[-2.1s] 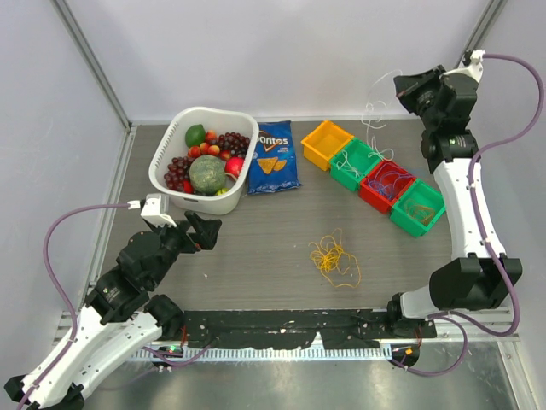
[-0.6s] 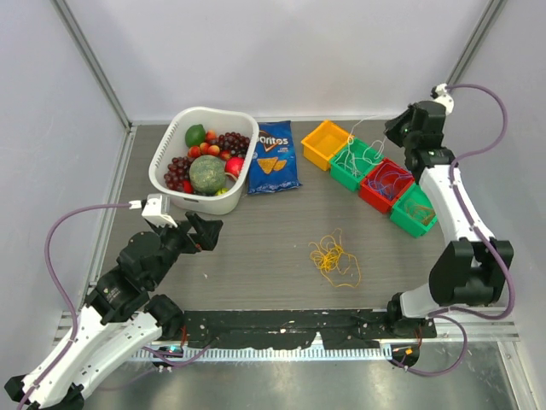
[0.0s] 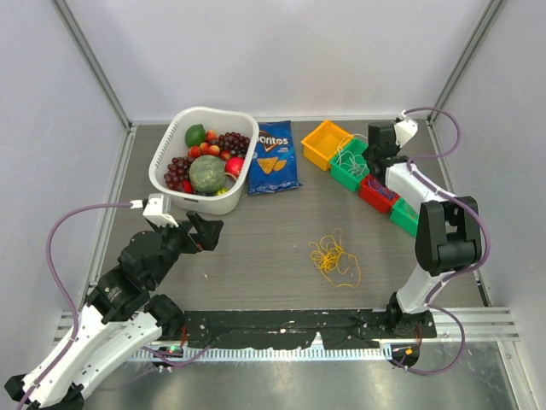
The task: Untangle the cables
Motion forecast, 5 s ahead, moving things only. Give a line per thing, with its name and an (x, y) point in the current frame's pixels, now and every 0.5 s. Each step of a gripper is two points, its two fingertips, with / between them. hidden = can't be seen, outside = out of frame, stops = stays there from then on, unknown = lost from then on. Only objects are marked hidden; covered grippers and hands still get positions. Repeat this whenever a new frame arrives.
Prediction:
long yellow cable: (334, 259) (334, 259) (334, 259) (334, 259) (334, 259) (334, 259) (334, 259) (334, 260) (324, 252) (291, 224) (261, 213)
medium yellow cable: (330, 255) (330, 255) (330, 255) (330, 255) (330, 255) (330, 255) (330, 255) (331, 255) (326, 249) (306, 227) (299, 241)
short yellow cable: (332, 259) (332, 259) (332, 259) (332, 259) (332, 259) (332, 259) (332, 259) (332, 259) (325, 253) (302, 231) (266, 224)
robot's left gripper: (193, 221)/(222, 220) (194, 221)/(222, 221) (195, 222)/(223, 221) (196, 222)/(224, 221) (197, 221)/(225, 220) (205, 222)/(233, 223) (252, 242)/(273, 242) (303, 255)/(325, 257) (307, 248)/(308, 248) (246, 201)/(247, 201) (231, 185)/(231, 185)
robot's right gripper: (375, 153)/(375, 153) (359, 168)/(369, 172) (354, 143)/(375, 149) (344, 153)/(353, 155) (348, 154)/(348, 154) (355, 166)/(358, 167) (341, 195)/(358, 199) (341, 237)/(355, 242) (334, 241)/(334, 241) (332, 232)/(332, 232) (309, 244)/(324, 244)

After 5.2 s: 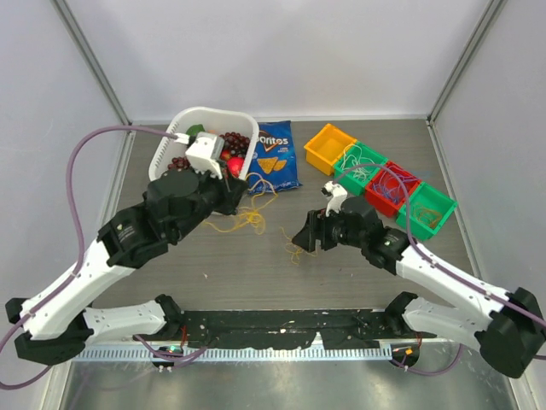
long yellow cable: (248, 209) (284, 222) (279, 235) (275, 233) (278, 228) (285, 227) (306, 196) (339, 177) (362, 162) (336, 154) (345, 141)
short yellow cable: (250, 221) (290, 244) (278, 246) (273, 244) (276, 246) (287, 250) (266, 272) (310, 282) (347, 253) (330, 244) (309, 246)
robot's left gripper: (247, 183)/(247, 183) (255, 194)/(256, 194) (257, 195)/(257, 196) (250, 197)/(256, 200) (244, 216)/(266, 226) (275, 216)/(293, 225) (259, 251)/(269, 253) (254, 245)/(263, 246) (267, 225)/(287, 238) (316, 194)/(335, 213) (286, 233)/(296, 237)
robot's right gripper: (293, 240)/(309, 235) (267, 223)/(276, 212) (269, 194)/(281, 184) (268, 201)/(268, 201) (289, 183)/(289, 183) (289, 182)/(289, 182) (333, 121)/(333, 121) (365, 87)/(365, 87) (410, 85)/(410, 85) (351, 82)/(351, 82) (398, 37)/(398, 37)

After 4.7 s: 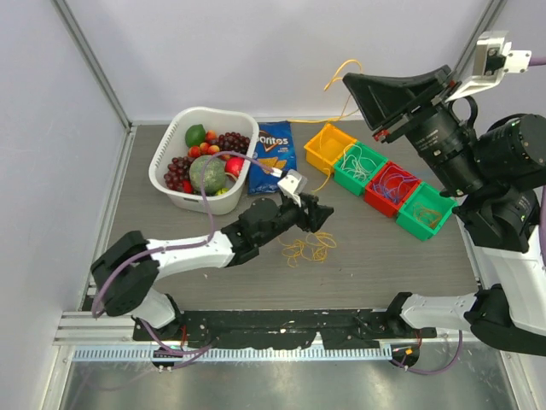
long yellow cable: (328, 150) (354, 135) (382, 122) (384, 139) (352, 161) (334, 169) (312, 187) (277, 213) (284, 199) (289, 191) (293, 190)
medium yellow cable: (295, 250) (289, 248) (282, 247) (270, 251) (263, 254) stops
short yellow cable: (319, 247) (303, 246) (289, 246) (286, 251) (296, 259) (303, 261) (296, 256) (286, 247) (295, 252) (289, 267) (282, 274)
robot's left gripper: (318, 199)/(332, 208) (281, 232)/(290, 236) (262, 228)/(273, 232) (234, 224)/(260, 230) (288, 178)/(308, 197) (323, 193)/(333, 201) (308, 167)/(309, 167) (284, 149)/(284, 149) (284, 145)/(285, 145) (285, 105)/(285, 106) (288, 113)/(289, 113)
robot's right gripper: (347, 74)/(347, 74) (435, 29)/(435, 29) (463, 20)/(463, 20) (518, 21)/(518, 21) (375, 78)/(375, 78) (372, 82)/(372, 82) (338, 168)/(342, 168) (317, 207)/(340, 202) (276, 223)/(288, 212) (290, 253)/(295, 251) (304, 228)/(326, 223)

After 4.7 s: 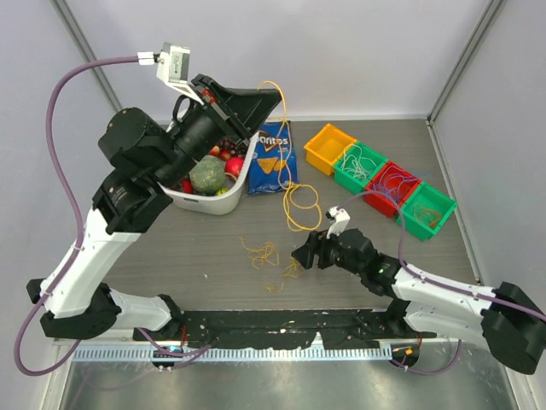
long yellow cable: (292, 188) (293, 193) (295, 198) (301, 198) (308, 197) (319, 200) (336, 198) (340, 194) (336, 188) (332, 155) (326, 114)
robot's left gripper: (280, 93)/(280, 93) (289, 125)/(289, 125) (287, 138)/(287, 138) (284, 144)/(285, 145) (263, 192)/(264, 192) (290, 215)/(290, 215) (285, 228)/(296, 230) (264, 226)/(285, 234) (255, 207)/(279, 215) (243, 200)/(268, 205) (230, 187)/(255, 188)
robot's right gripper: (293, 253)/(310, 248) (318, 206)/(343, 199) (278, 215)/(295, 195) (280, 194)/(280, 194) (316, 166)/(316, 166) (329, 164)/(329, 164) (344, 162)/(344, 162) (345, 165)/(345, 165) (340, 160)/(340, 160) (345, 121)/(345, 121) (336, 94)/(336, 94)

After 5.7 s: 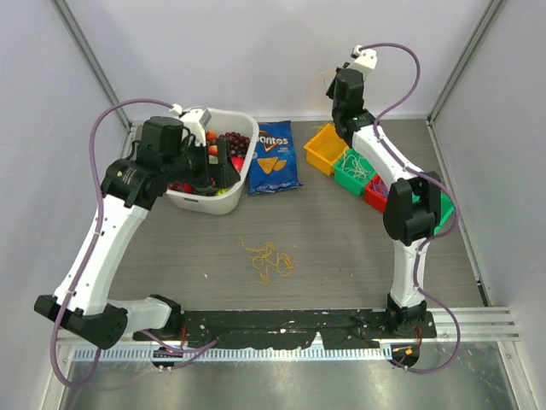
long yellow cable: (323, 102) (323, 120) (328, 140) (329, 143) (330, 144) (331, 146) stops
robot's left gripper: (210, 175)/(239, 177) (212, 165)/(241, 169) (208, 162)/(238, 168) (211, 158)/(240, 161) (208, 170)/(237, 172) (207, 174)/(237, 176) (206, 177)/(236, 179) (207, 179)/(237, 180) (206, 201)/(234, 198) (222, 241)/(244, 234) (237, 239)/(253, 224)
robot's right gripper: (339, 79)/(339, 79) (337, 105)/(337, 105) (347, 138)/(347, 138) (343, 138)/(343, 138) (351, 133)/(351, 133) (347, 131)/(347, 131) (347, 149)/(347, 149) (339, 143)/(345, 144) (329, 136)/(347, 139) (274, 260)/(289, 256) (281, 258)/(294, 254)

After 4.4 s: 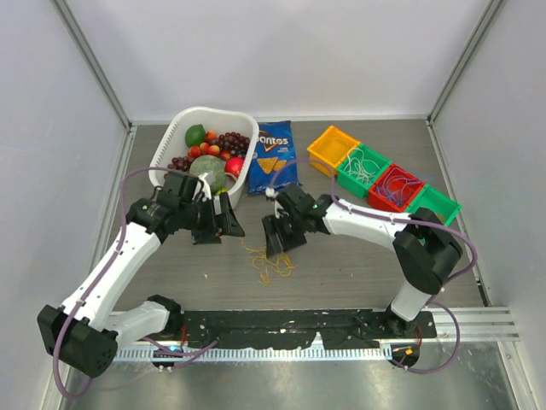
medium yellow cable: (263, 255) (263, 255) (263, 255) (263, 255) (261, 252) (242, 222) (218, 154) (234, 165) (247, 176) (256, 183) (260, 186)
short yellow cable: (276, 269) (276, 269) (276, 269) (276, 269) (277, 267) (290, 259) (318, 251) stops
robot's left gripper: (221, 240)/(243, 233) (235, 241)/(252, 227) (242, 235)/(255, 223) (232, 250)/(249, 238) (247, 244)/(249, 243) (233, 200)/(234, 200) (207, 128)/(207, 128) (240, 155)/(241, 155) (245, 158)/(246, 158) (226, 152)/(226, 152) (181, 151)/(182, 151)
robot's right gripper: (270, 254)/(284, 249) (281, 258)/(294, 254) (281, 261)/(295, 257) (284, 263)/(298, 259) (282, 267)/(294, 262) (304, 265)/(304, 265) (316, 252)/(336, 250) (268, 188)/(282, 187) (263, 178)/(271, 181) (281, 186)/(281, 186) (335, 187)/(335, 187)

